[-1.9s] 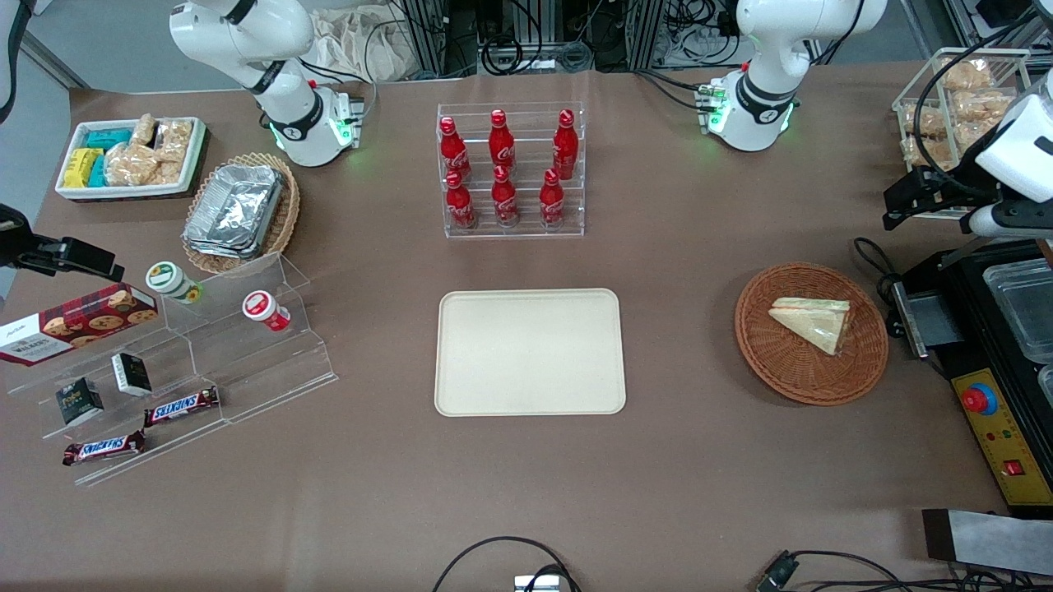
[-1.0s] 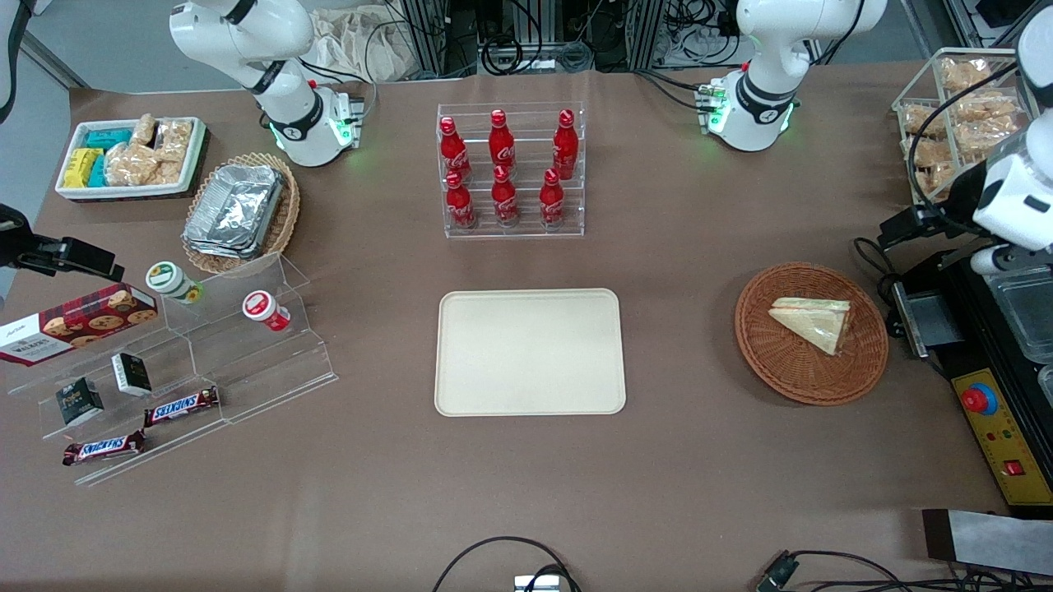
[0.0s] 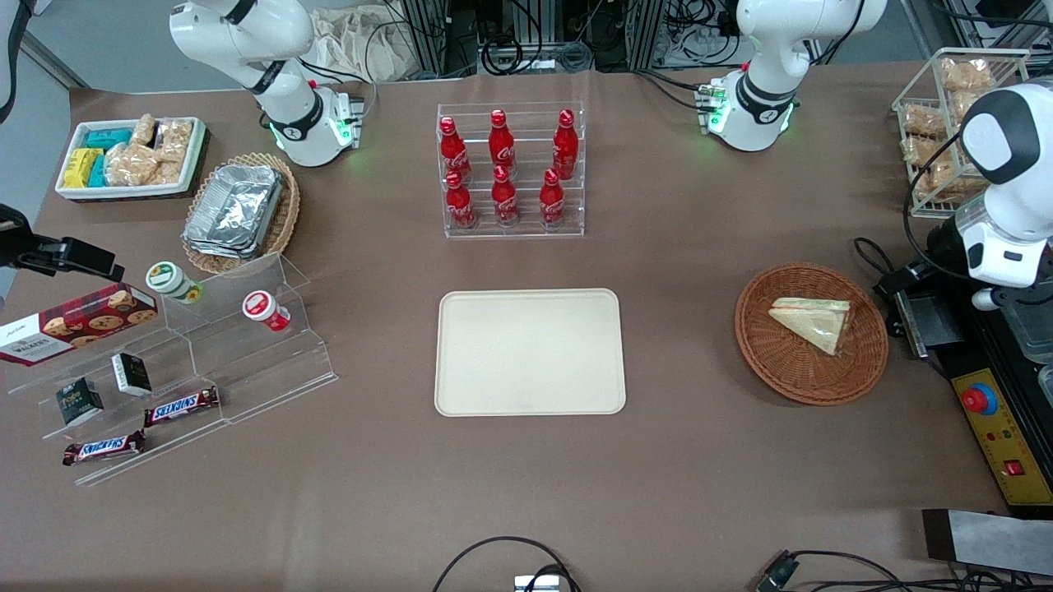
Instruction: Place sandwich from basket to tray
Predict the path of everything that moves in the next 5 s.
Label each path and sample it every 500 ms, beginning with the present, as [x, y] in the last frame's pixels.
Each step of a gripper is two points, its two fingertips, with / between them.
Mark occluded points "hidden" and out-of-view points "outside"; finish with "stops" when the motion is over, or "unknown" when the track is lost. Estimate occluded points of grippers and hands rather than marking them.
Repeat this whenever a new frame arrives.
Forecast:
triangular wrapped sandwich: [814, 322] [814, 322] [814, 322] [814, 322] [814, 323] [815, 321] [820, 316] [828, 310] [832, 305] [765, 300] [691, 308]
gripper: [878, 292]/[914, 267] [865, 318]/[891, 290] [847, 331]/[869, 302] [825, 331]/[846, 303] [813, 334]/[833, 306] [815, 328]/[824, 317] [817, 327]/[826, 318] [837, 309]/[850, 302] [841, 303]/[850, 300] [769, 294]/[782, 293] [692, 293]/[705, 292]

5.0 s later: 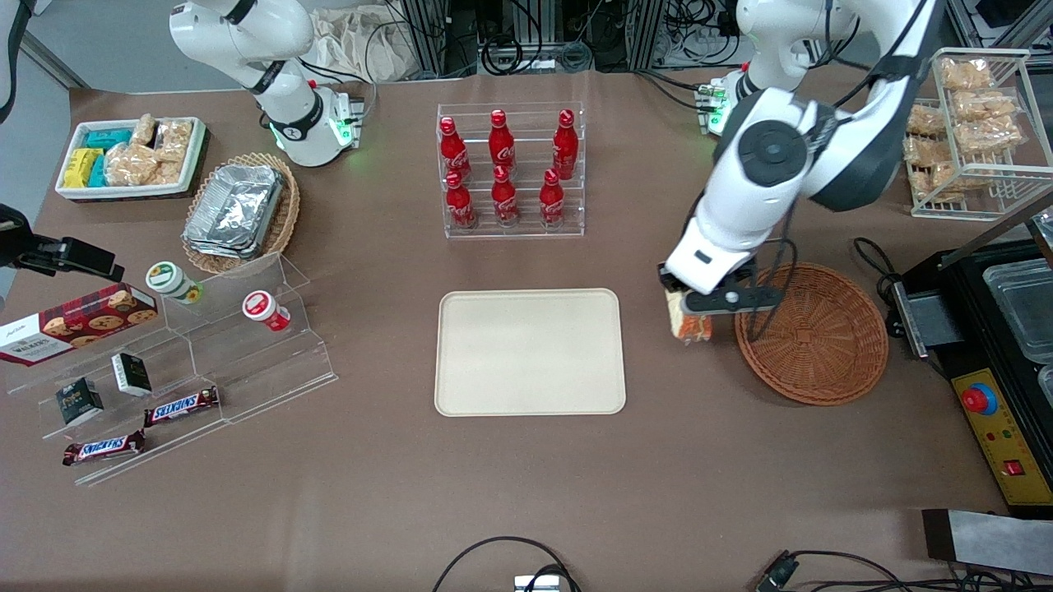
triangular wrapped sandwich: [686, 309] [628, 324] [601, 329] [591, 331] stops
gripper: [686, 295]/[699, 294] [614, 312]/[628, 312] [590, 316]/[603, 317] [588, 318]/[601, 320] [582, 318]/[594, 320] [583, 326]/[595, 327] [583, 331]/[596, 332] [578, 334]/[612, 336] [583, 352]/[624, 353] [602, 373]/[648, 369] [675, 391]/[728, 376]

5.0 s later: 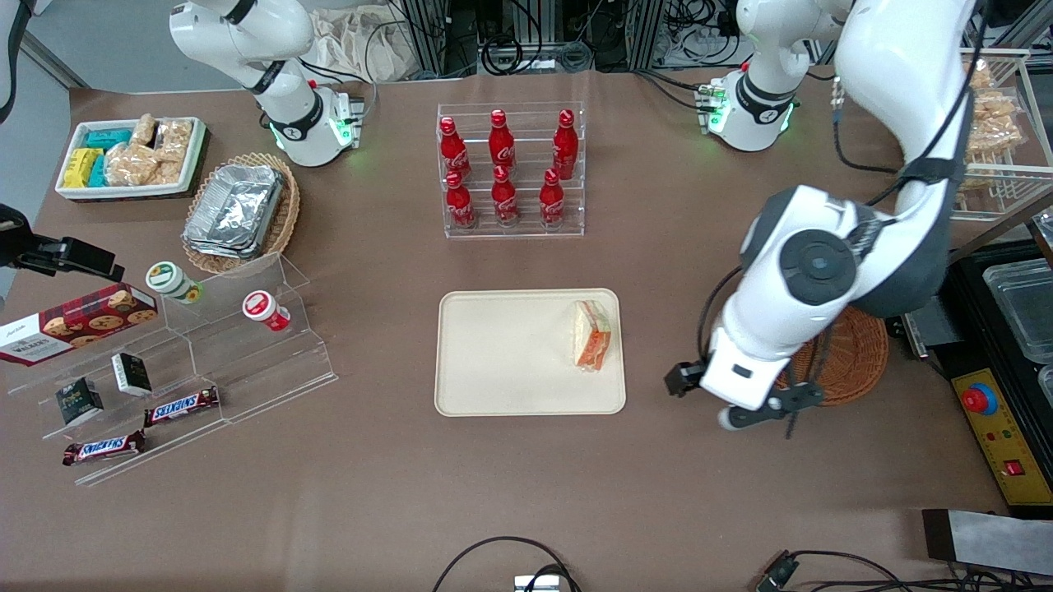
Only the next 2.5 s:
gripper: [682, 391]/[735, 375] [740, 382]/[793, 359] [761, 371]/[817, 349] [854, 333]/[919, 321] [902, 258]/[977, 256] [899, 231]/[974, 230]

